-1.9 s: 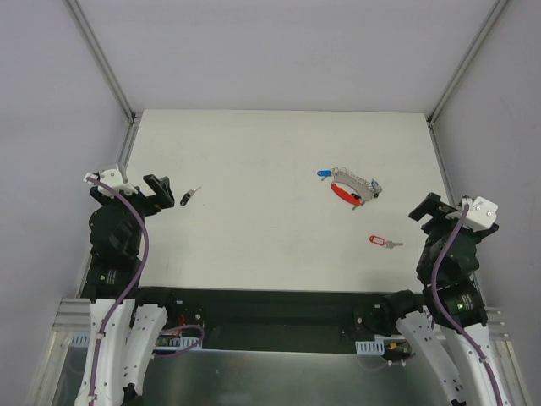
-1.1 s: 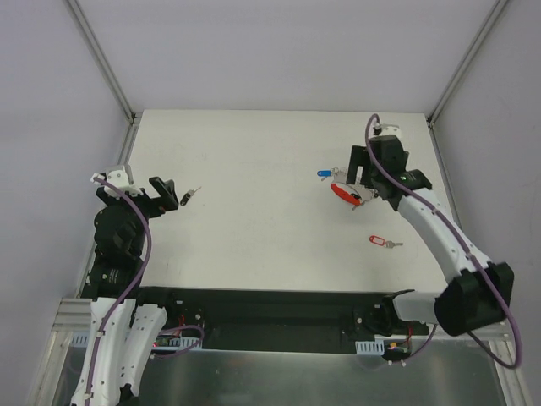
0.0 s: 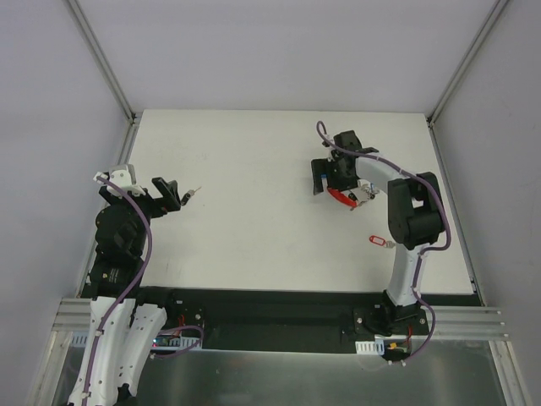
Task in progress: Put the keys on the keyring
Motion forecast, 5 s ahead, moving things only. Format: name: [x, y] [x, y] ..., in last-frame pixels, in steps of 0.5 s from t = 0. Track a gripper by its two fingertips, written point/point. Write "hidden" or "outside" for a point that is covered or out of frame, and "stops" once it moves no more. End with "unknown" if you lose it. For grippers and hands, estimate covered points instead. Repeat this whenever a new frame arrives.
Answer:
red-handled metal keyring holder with keys: [349, 189] [306, 245] [295, 265] [295, 266] [295, 265] [295, 264] [297, 263] [298, 263] [299, 263] stops
robot's right gripper: [314, 193]/[337, 190] [280, 265]/[296, 249] [285, 262]/[297, 249] [272, 256]/[279, 251] [274, 260]/[280, 256] [286, 252]/[290, 249] [274, 248]/[280, 245] [272, 251]/[277, 249] [275, 250]/[277, 249] [285, 247]/[285, 247] [289, 248]/[291, 247]

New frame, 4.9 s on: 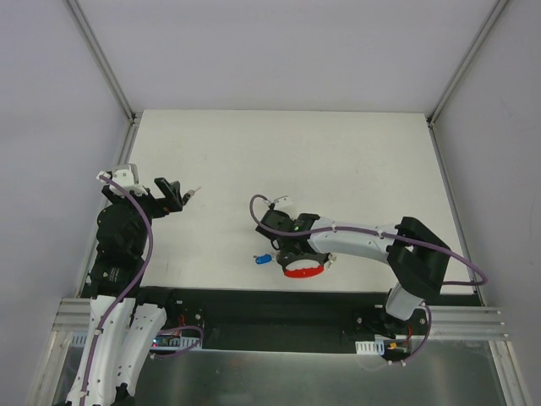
red-handled metal keyring holder with keys: [303, 262] [303, 262] [303, 262] [309, 261] [309, 261] [309, 261] [309, 261] [309, 261] [307, 257] [300, 240] [291, 220]
robot's left gripper: [143, 185]/[176, 181] [143, 185]/[176, 181] [143, 185]/[176, 181] [144, 185]/[177, 181] [145, 185]/[177, 181] [145, 185]/[178, 181] [148, 185]/[180, 182] [150, 185]/[182, 182] [150, 185]/[182, 182] [192, 180]/[217, 191] [246, 169]/[260, 196]
robot's right gripper: [291, 248]/[292, 248] [278, 249]/[284, 247] [284, 247]/[290, 245] [297, 249]/[303, 247] [292, 242]/[298, 240] [288, 242]/[292, 238] [287, 247]/[291, 243] [287, 250]/[289, 248] [289, 250]/[289, 250] [288, 221]/[288, 221] [293, 204]/[293, 204]

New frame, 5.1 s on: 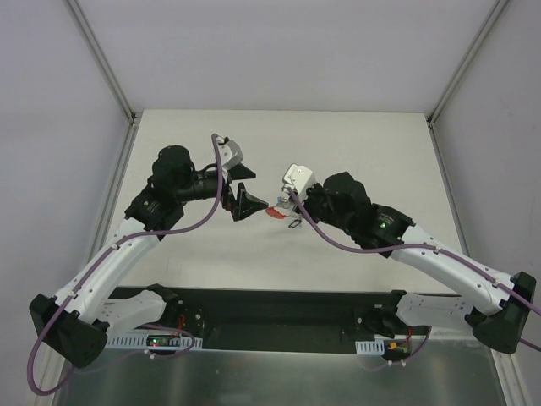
red-handled metal keyring holder with keys: [285, 210] [282, 216] [285, 217] [281, 220] [278, 222] [276, 226] [278, 230] [275, 233] [270, 237] [265, 242] [262, 246]
robot's left gripper: [256, 175]/[268, 202] [270, 187]/[279, 211] [284, 217]/[286, 221] [284, 225]/[289, 237] [262, 210]/[270, 225] [264, 197]/[269, 209] [272, 206]/[274, 213] [273, 215]/[273, 217] [271, 216]/[271, 216] [262, 222]/[262, 222] [258, 227]/[258, 227]
robot's right gripper: [290, 200]/[290, 200] [280, 196]/[280, 196] [274, 203]/[274, 203] [271, 203]/[271, 203] [276, 201]/[276, 201] [275, 207]/[275, 207] [274, 211]/[274, 211] [272, 214]/[272, 214] [273, 217]/[273, 216] [275, 218]/[277, 210] [265, 227]/[266, 219]

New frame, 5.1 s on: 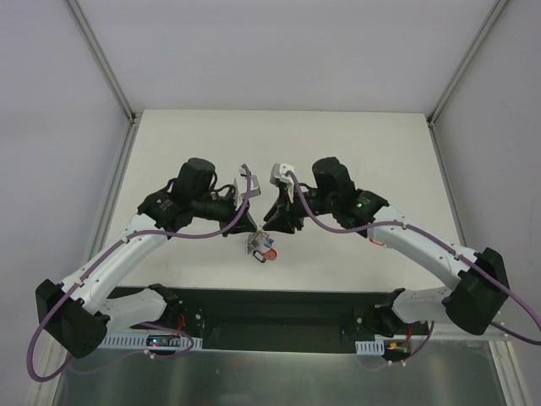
red-handled metal keyring holder with keys: [262, 246] [260, 247] [260, 248] [257, 241] [267, 232] [261, 231] [251, 233] [255, 233] [254, 236] [258, 238] [257, 248]
robot's left gripper: [258, 227]/[258, 227] [258, 229]/[258, 229] [256, 226]/[258, 232] [240, 215]/[249, 228] [249, 208]/[257, 219] [249, 210]/[255, 221] [244, 208]/[249, 215] [251, 208]/[253, 212] [253, 213]/[253, 213] [256, 218]/[256, 218] [256, 229]/[256, 229]
robot's right gripper: [263, 228]/[264, 221] [259, 230]/[259, 228] [256, 228]/[256, 228] [256, 222]/[256, 222] [253, 212]/[253, 212] [253, 211]/[253, 211] [255, 213]/[255, 213] [255, 213]/[255, 213] [256, 214]/[256, 214] [266, 220]/[269, 209] [268, 227]/[270, 216]

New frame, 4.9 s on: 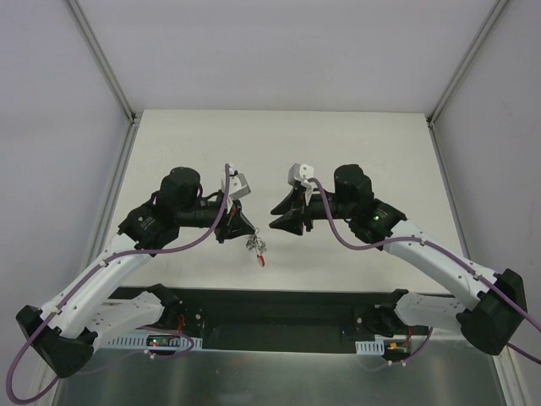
robot's left gripper: [256, 229]/[256, 229] [257, 231]/[257, 231] [258, 230]/[258, 230] [252, 220]/[255, 229] [249, 218]/[254, 227] [253, 213]/[258, 221] [262, 223]/[263, 227] [267, 231]/[267, 231] [263, 228]/[263, 228] [266, 225]/[266, 225] [265, 234]/[265, 234]
robot's right gripper: [269, 225]/[271, 214] [262, 234]/[262, 224] [257, 233]/[257, 231] [260, 230]/[260, 230] [263, 226]/[263, 226] [262, 226]/[262, 226] [263, 230]/[263, 230] [265, 234]/[265, 234] [273, 232]/[275, 221] [296, 220]/[308, 205] [285, 236]/[295, 223]

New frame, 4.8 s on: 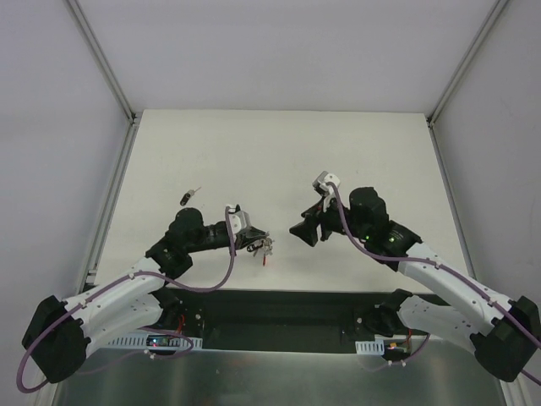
red-handled metal keyring holder with keys: [263, 248] [264, 249] [264, 251] [265, 253] [265, 254] [271, 248] [277, 243] [280, 241] [290, 244] [288, 259] [289, 264]
robot's left gripper: [266, 233]/[266, 233] [263, 238]/[263, 238] [262, 233]/[262, 233] [264, 235]/[264, 235] [264, 234]/[264, 234] [257, 222]/[260, 229] [257, 216]/[262, 226] [264, 215]/[268, 228] [253, 227]/[260, 241] [251, 244]/[258, 256] [265, 244]/[268, 256]
robot's right gripper: [290, 229]/[301, 216] [278, 238]/[283, 228] [274, 239]/[276, 232] [269, 237]/[270, 232] [267, 239]/[267, 237] [274, 234]/[274, 234] [277, 227]/[277, 227] [283, 221]/[283, 221] [293, 228]/[293, 228] [285, 252]/[285, 252] [286, 259]/[286, 259]

